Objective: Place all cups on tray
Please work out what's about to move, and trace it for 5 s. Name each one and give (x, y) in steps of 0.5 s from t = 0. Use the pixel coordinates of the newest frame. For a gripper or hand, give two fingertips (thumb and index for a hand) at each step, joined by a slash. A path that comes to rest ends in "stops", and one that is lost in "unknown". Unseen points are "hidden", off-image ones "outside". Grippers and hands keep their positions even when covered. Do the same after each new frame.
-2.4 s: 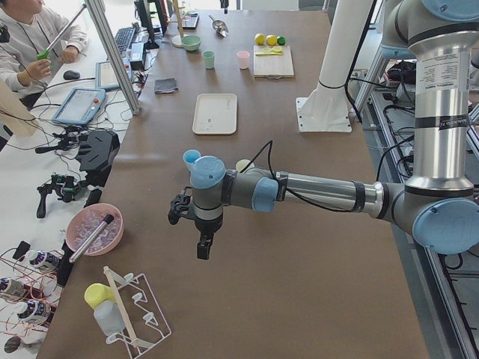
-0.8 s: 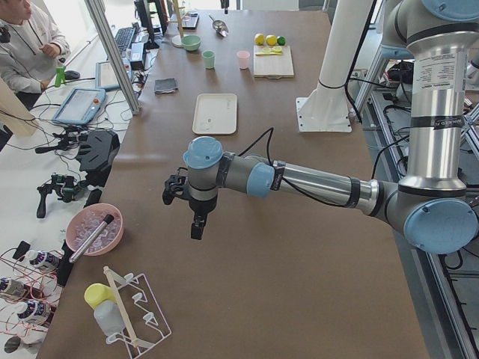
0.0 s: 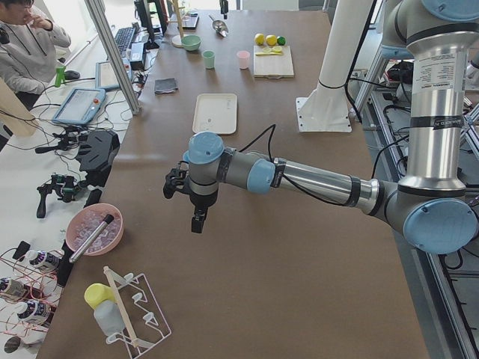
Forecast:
pink cup: (243, 60) (243, 60) (243, 60) (243, 60) (243, 60) (243, 61) (228, 68) (223, 81) (219, 94) stops
left gripper: (196, 233)/(198, 227) (197, 231)/(199, 226) (198, 230)/(200, 225) (200, 228)/(202, 224) (201, 226)/(203, 222) (203, 223)/(205, 219) (213, 208)/(214, 205) (222, 197)/(223, 193) (231, 186)/(231, 183) (235, 182)/(235, 178) (239, 178)/(239, 174)
right gripper: (225, 19)/(227, 19) (230, 32)/(232, 31) (236, 46)/(236, 44) (238, 51)/(238, 49) (240, 54)/(240, 52) (241, 57)/(241, 55) (227, 65)/(227, 63) (223, 77)/(223, 74) (219, 89)/(219, 86) (216, 85)/(216, 82) (213, 80)/(213, 77)
hand on the right: (30, 22)/(25, 18) (31, 23)/(27, 19) (33, 24)/(29, 19) (38, 38)/(36, 36) (44, 55)/(44, 56) (49, 71)/(52, 76) stops

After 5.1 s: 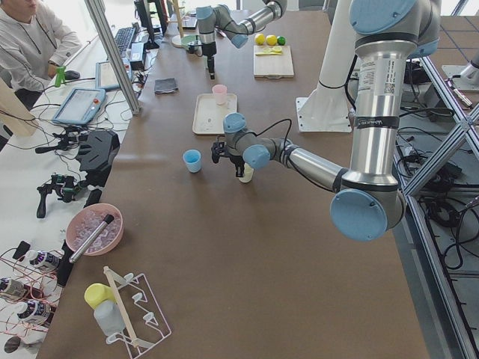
green cup: (209, 60) (209, 60) (209, 60) (209, 60) (209, 60) (209, 60) (206, 60) (206, 69) (207, 80) (208, 89) (209, 91)
pale yellow cup: (245, 171) (232, 148) (220, 126) (219, 123) (219, 119) stops
left gripper: (239, 177)/(240, 173) (228, 153)/(229, 149) (218, 131)/(218, 127) (218, 128)/(218, 124) (218, 125)/(218, 121) (217, 122)/(217, 118) (199, 141)/(200, 136) (194, 151)/(195, 147) (189, 161)/(191, 157) (186, 169)/(187, 164) (188, 162)/(189, 159)
right gripper: (213, 79)/(213, 76) (206, 63)/(206, 61) (200, 49)/(200, 47) (204, 52)/(204, 50) (207, 55)/(207, 53) (209, 56)/(209, 54) (206, 56)/(206, 54) (207, 66)/(207, 63) (207, 76)/(207, 74) (208, 85)/(208, 83) (209, 87)/(209, 85)

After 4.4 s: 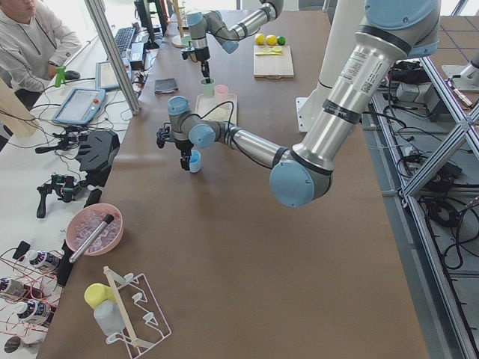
blue cup: (192, 161) (192, 157) (193, 148) (195, 129) (198, 118) (199, 118) stops
left gripper: (186, 170)/(187, 165) (187, 163)/(188, 159) (190, 153)/(191, 149) (195, 134)/(196, 130) (196, 131)/(196, 127) (192, 151)/(189, 148) (188, 172)/(183, 168) (187, 195)/(181, 191) (194, 222)/(188, 220) (198, 236)/(192, 235) (198, 232)/(192, 230)
right gripper: (208, 85)/(208, 82) (209, 87)/(209, 85) (208, 85)/(208, 82) (202, 74)/(202, 71) (199, 64)/(199, 61) (197, 55)/(198, 53) (196, 47)/(197, 44) (198, 37)/(199, 35) (204, 24)/(206, 23) (210, 17)/(211, 16) (213, 16)/(214, 16)
hand on the right: (49, 71)/(52, 76) (49, 71)/(52, 76) (49, 71)/(52, 76) (49, 72)/(51, 77) (46, 64)/(48, 68) (40, 46)/(41, 46) (34, 28)/(34, 23) (29, 15)/(28, 8) (24, 12)/(21, 6) (25, 12)/(23, 7) (34, 18)/(33, 13)

